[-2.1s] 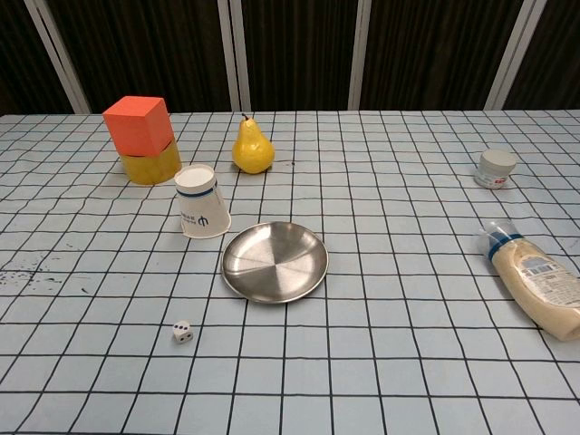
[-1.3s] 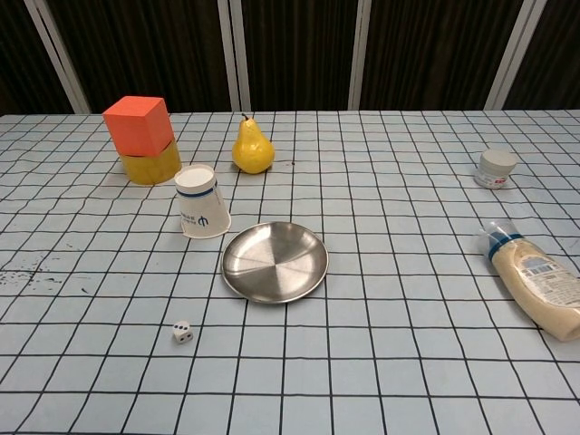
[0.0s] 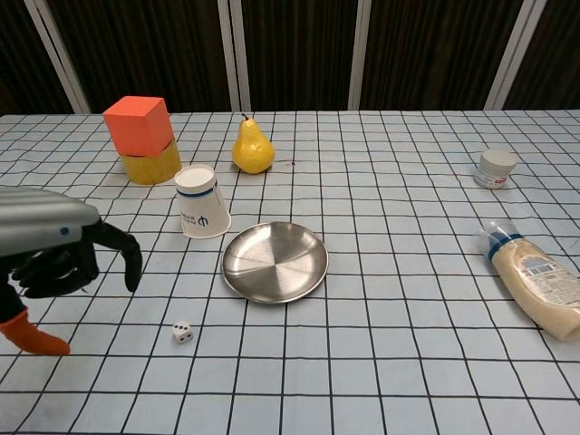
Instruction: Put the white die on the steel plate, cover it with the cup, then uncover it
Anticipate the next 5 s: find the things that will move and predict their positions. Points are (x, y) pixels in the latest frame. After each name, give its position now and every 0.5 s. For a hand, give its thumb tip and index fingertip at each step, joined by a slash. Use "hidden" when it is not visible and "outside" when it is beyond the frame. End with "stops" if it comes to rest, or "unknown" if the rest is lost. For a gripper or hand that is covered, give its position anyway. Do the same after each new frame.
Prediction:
white die: (183, 332) (183, 332) (183, 332) (183, 332) (183, 332) (183, 332) (183, 332) (182, 328) (196, 307) (242, 255) (273, 260)
robot hand: (67, 350)/(131, 289) (153, 368)/(198, 317) (177, 335)/(212, 294) (156, 350)/(193, 313) (161, 353)/(195, 319) (168, 349)/(194, 321) (177, 345)/(195, 325) (179, 341)/(193, 322) (194, 320)/(207, 301) (241, 266)/(251, 247) (272, 274)/(282, 254)

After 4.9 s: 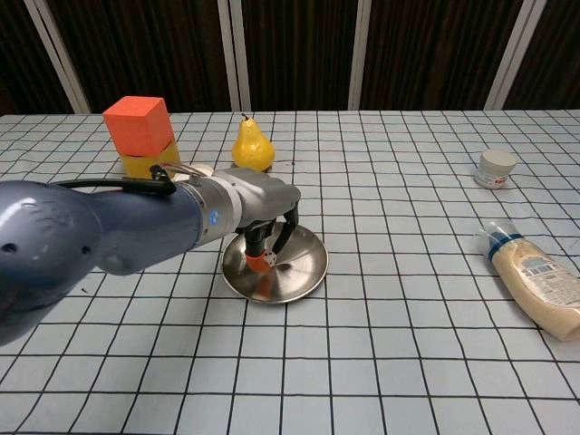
white die: (268, 258) (285, 264) stops
robot hand: (268, 268)/(275, 252) (279, 280)/(303, 245) (242, 217)/(269, 175) (151, 165)/(178, 120) (167, 191)/(195, 146) (188, 205)/(219, 155) (200, 217)/(229, 167) (205, 208)/(231, 158) (191, 198)/(218, 149) (188, 204)/(214, 161) (189, 201)/(212, 166)

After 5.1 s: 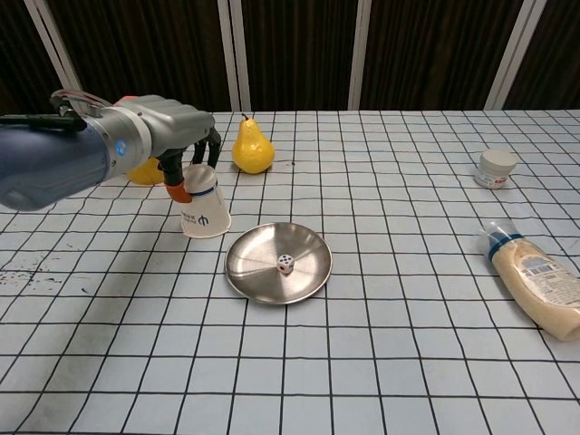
white paper cup: (202, 202) (210, 199) (245, 170) (293, 194) (292, 215) (281, 235) (283, 240) (290, 247) (271, 224) (285, 241) (282, 238)
robot hand: (189, 199)/(211, 167) (201, 196)/(219, 164) (232, 165)/(251, 129) (281, 187)/(300, 150) (283, 209)/(304, 173) (273, 228)/(294, 193) (274, 234)/(297, 200) (281, 243)/(307, 209) (262, 221)/(290, 189) (277, 240)/(304, 206) (273, 236)/(301, 204)

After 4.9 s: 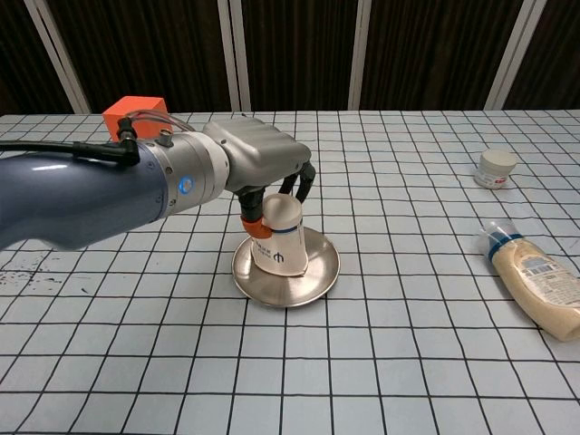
white die: hidden hidden hidden (320, 285) (311, 275) hidden hidden hidden (306, 264) stops
round steel plate: (285, 266) (293, 269) (298, 276) (306, 281) stops
white paper cup: (279, 236) (295, 246) (310, 262) (304, 250) (288, 237) (297, 237) (298, 245) (310, 237) (260, 187) (158, 188) (156, 198)
robot hand: (269, 234)/(298, 202) (289, 245)/(314, 210) (304, 265)/(326, 224) (298, 256)/(320, 215) (284, 245)/(307, 202) (294, 247)/(318, 205) (295, 258)/(322, 215) (304, 250)/(331, 208) (253, 198)/(276, 157) (150, 198)/(172, 163) (150, 212)/(184, 163)

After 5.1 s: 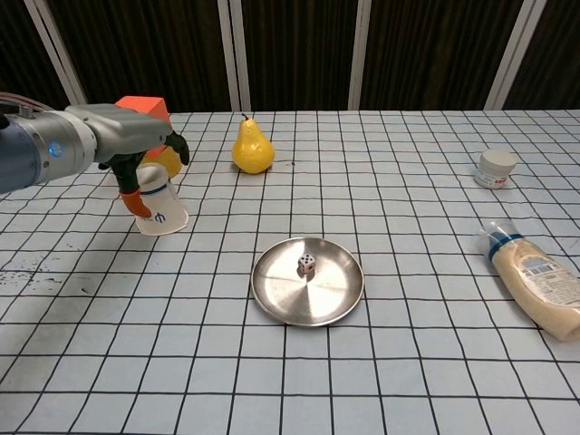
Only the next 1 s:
robot hand: (150, 215)/(186, 163) (159, 140)/(198, 65) outside

